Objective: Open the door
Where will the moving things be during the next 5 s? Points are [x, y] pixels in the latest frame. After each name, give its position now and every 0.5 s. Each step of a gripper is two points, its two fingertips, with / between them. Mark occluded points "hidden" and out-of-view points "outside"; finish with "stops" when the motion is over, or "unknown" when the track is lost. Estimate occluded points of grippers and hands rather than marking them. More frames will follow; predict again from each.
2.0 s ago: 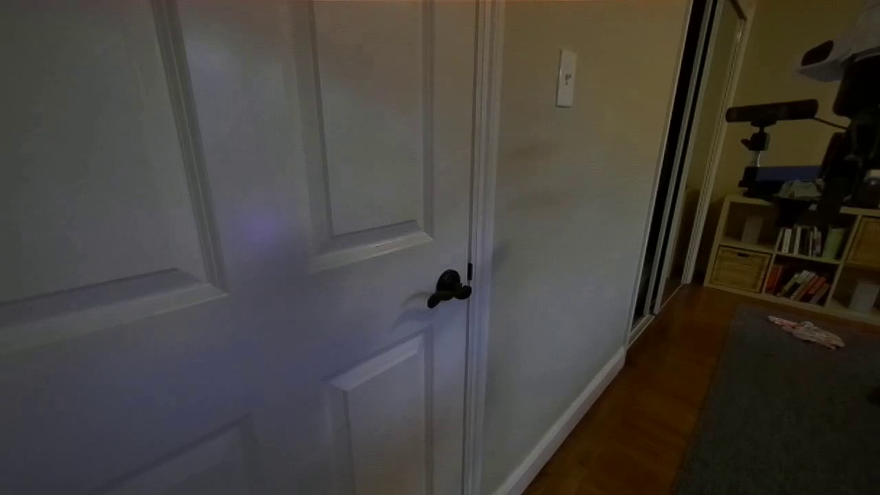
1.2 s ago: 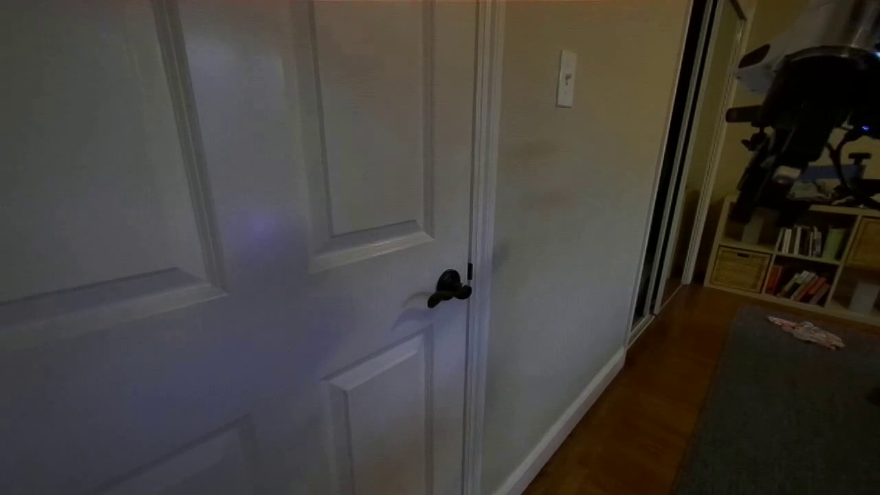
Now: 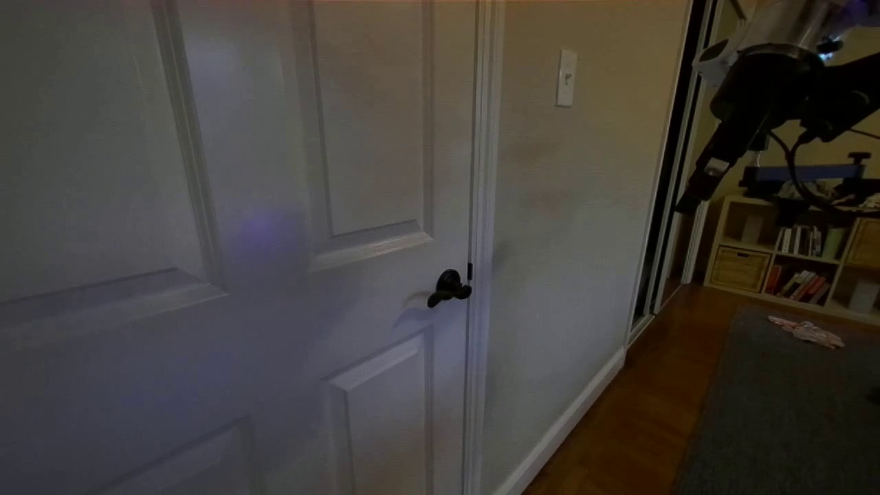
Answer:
gripper: [682, 214]/[695, 200] [682, 214]/[695, 200] [665, 211]/[679, 195] [599, 209]/[596, 191] [533, 226]/[495, 210] [518, 239]/[472, 226] [513, 247]/[465, 233] [500, 287]/[450, 270] [480, 302]/[436, 277] [463, 306]/[436, 287] [446, 299]/[429, 287]

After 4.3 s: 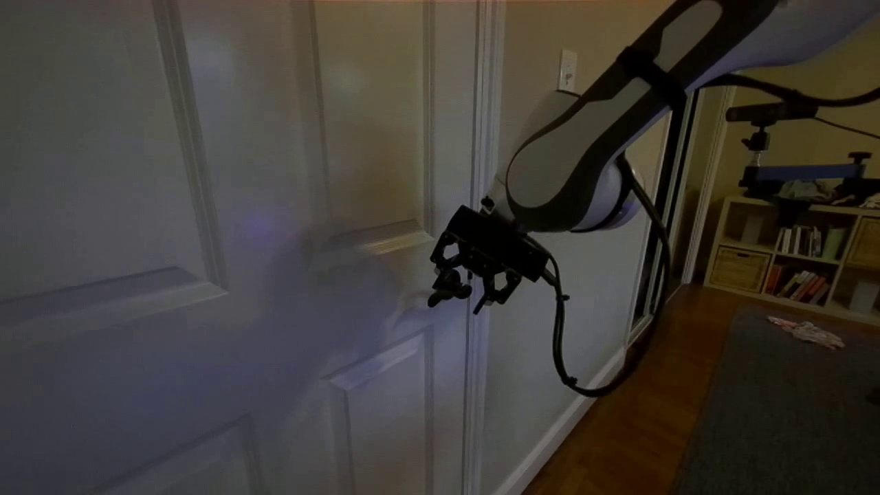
gripper: [474, 309]/[437, 286] [451, 298]/[432, 284] [442, 303]/[427, 292] [438, 307]/[428, 299] [440, 324]/[431, 318] stops

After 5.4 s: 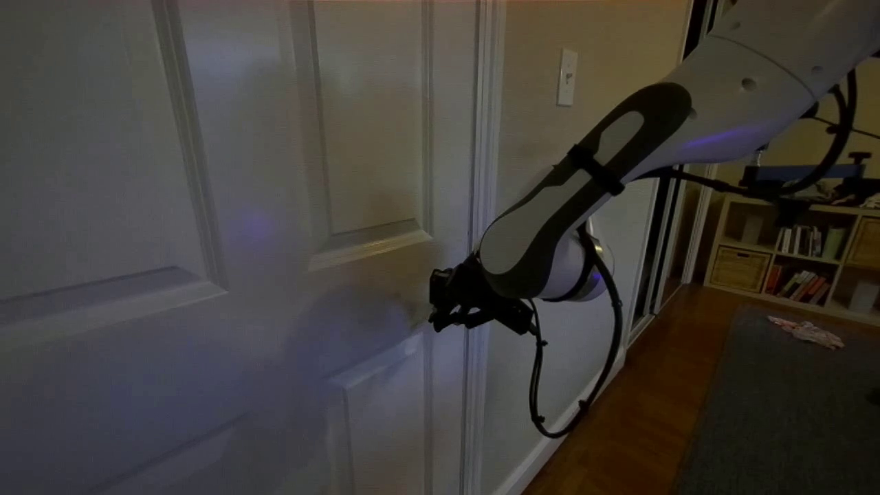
gripper: [441, 326]/[432, 320] [450, 325]/[433, 315] [499, 335]/[459, 316] [502, 302]/[459, 278] [491, 297]/[450, 274] [464, 300]/[431, 280] [450, 304]/[434, 294] [451, 306]/[434, 296] [459, 334]/[443, 326] [466, 346]/[449, 338] [460, 336]/[442, 329]

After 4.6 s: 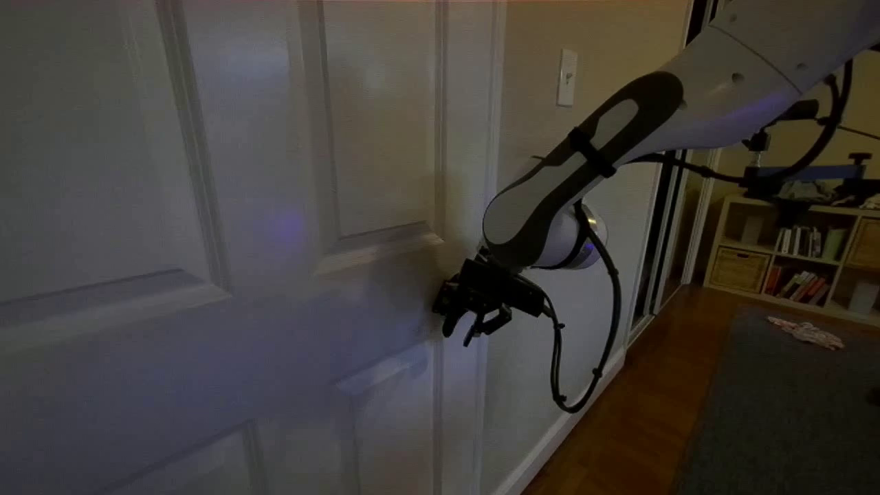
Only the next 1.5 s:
white panel door with dark lever handle: [245, 247] [255, 247] [269, 247] [279, 247]
gripper: [464, 344]/[448, 336] [462, 343]/[443, 335] [487, 364]/[456, 352] [579, 330]/[518, 315]

